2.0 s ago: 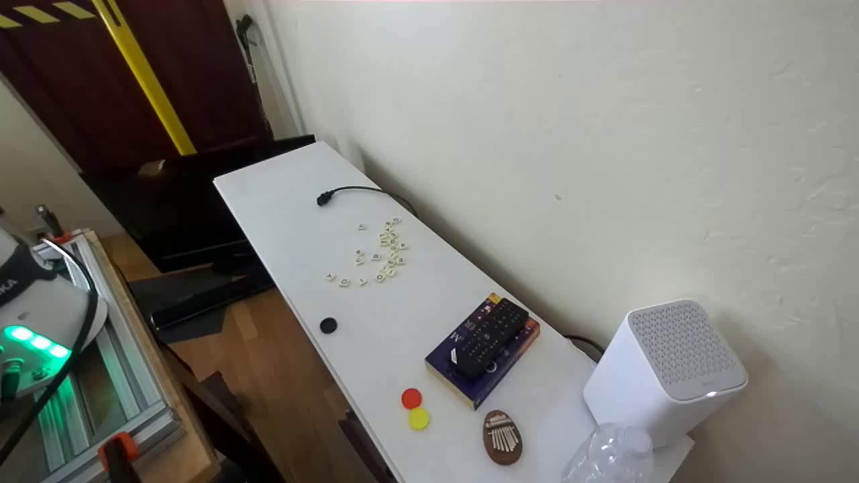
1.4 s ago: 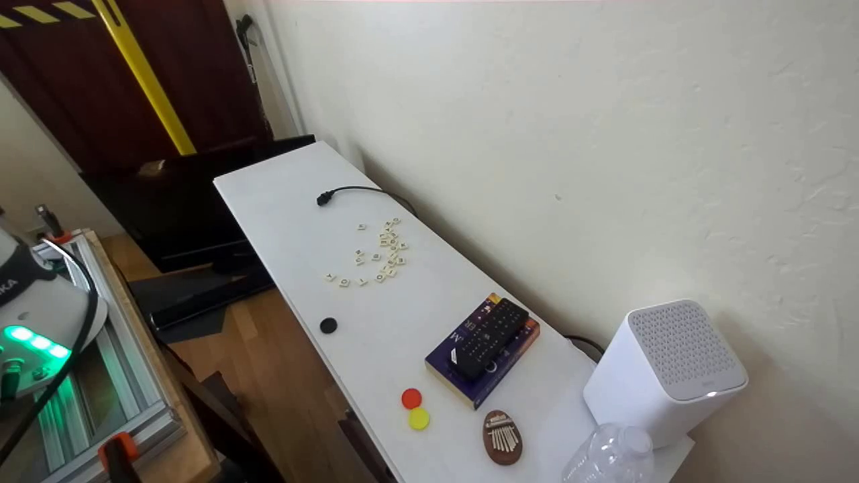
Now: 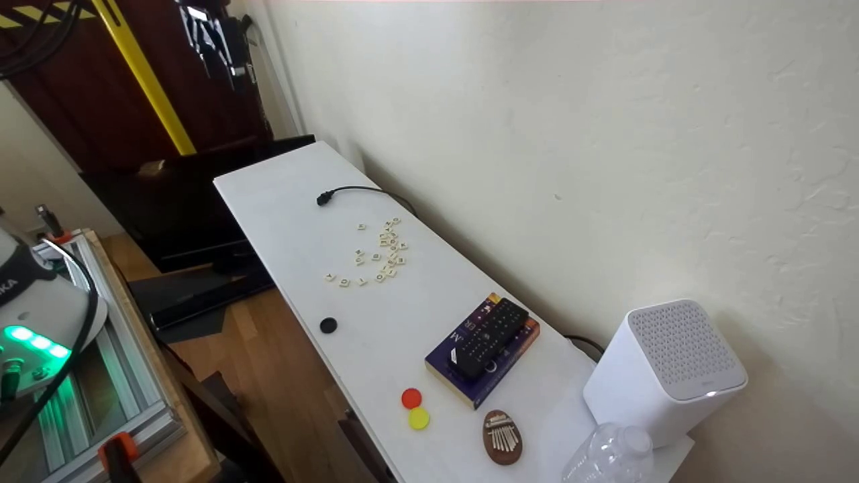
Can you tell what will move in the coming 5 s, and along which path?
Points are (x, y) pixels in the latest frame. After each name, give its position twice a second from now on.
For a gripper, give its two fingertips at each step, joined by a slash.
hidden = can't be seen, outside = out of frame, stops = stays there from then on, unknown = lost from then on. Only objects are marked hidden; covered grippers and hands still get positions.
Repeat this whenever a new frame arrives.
gripper: (242, 88)/(219, 77) (243, 89)/(221, 78) (272, 115)/(256, 98) (288, 140)/(273, 120) (298, 161)/(285, 141) (316, 184)/(305, 163) (320, 187)/(309, 165) (331, 195)/(324, 173) (347, 205)/(340, 183) (354, 215)/(347, 194) (357, 223)/(353, 208)

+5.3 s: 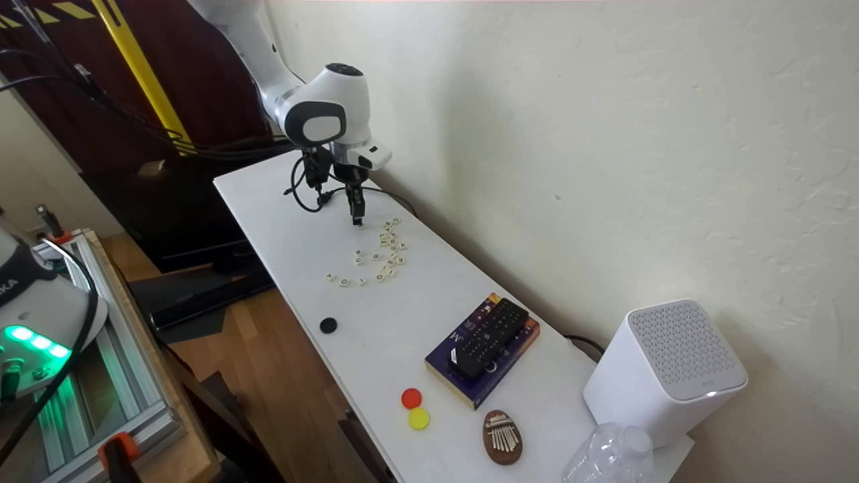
gripper: (357, 224)/(355, 215) (359, 220)/(359, 220) (355, 221)/(355, 221) (351, 222)/(351, 222) (349, 222)/(349, 222) (345, 223)/(344, 223) (343, 221)/(343, 220) (340, 218)/(340, 218) (341, 231)/(341, 230) (351, 242)/(351, 242) (353, 252)/(353, 252)

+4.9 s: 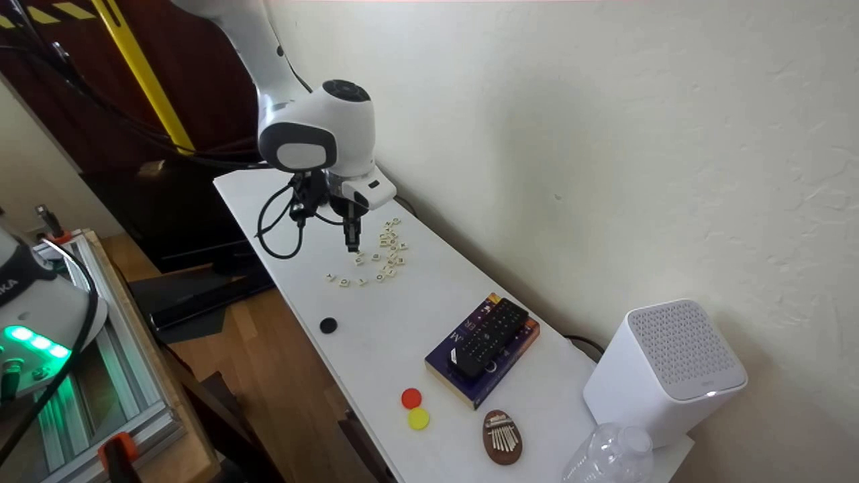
cream letter tile: (358, 252) (358, 252) (358, 252) (354, 251) (349, 248) (350, 245) (352, 240) (353, 236) stops
gripper: (353, 251)/(353, 250) (353, 258)/(353, 257) (354, 257)/(354, 257) (350, 252)/(350, 252) (343, 247)/(343, 247) (344, 241)/(344, 240) (348, 235)/(348, 235) (350, 233)/(350, 233) stops

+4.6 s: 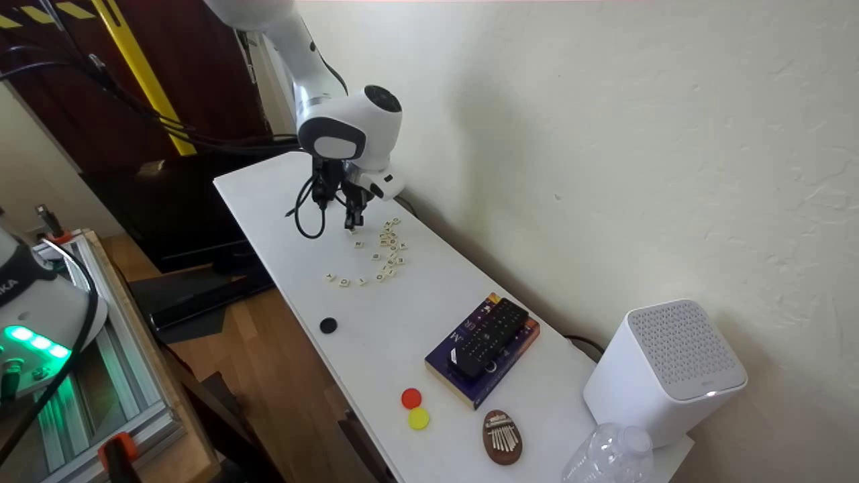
gripper: (348, 228)/(348, 228) (348, 228)/(348, 228) (349, 226)/(349, 225) (350, 224)/(350, 224) (347, 226)/(347, 226) (351, 226)/(351, 226) (349, 226)/(349, 226) (345, 236)/(345, 235) (352, 243)/(352, 243) stops

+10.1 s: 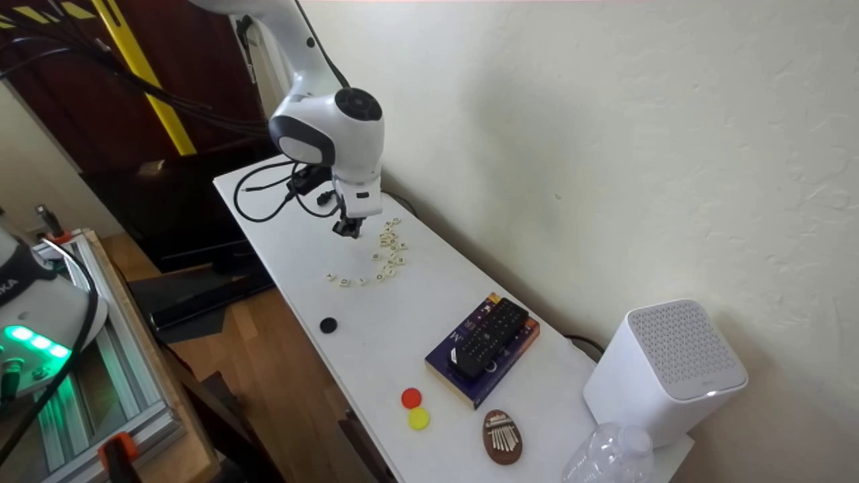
gripper: (353, 237)/(353, 237) (360, 251)/(360, 251) (368, 250)/(368, 250) (370, 251)/(370, 251) (374, 255)/(374, 255) (375, 258)/(375, 258) (371, 255)/(371, 254) (365, 251)/(365, 251) (361, 246)/(361, 245) stops

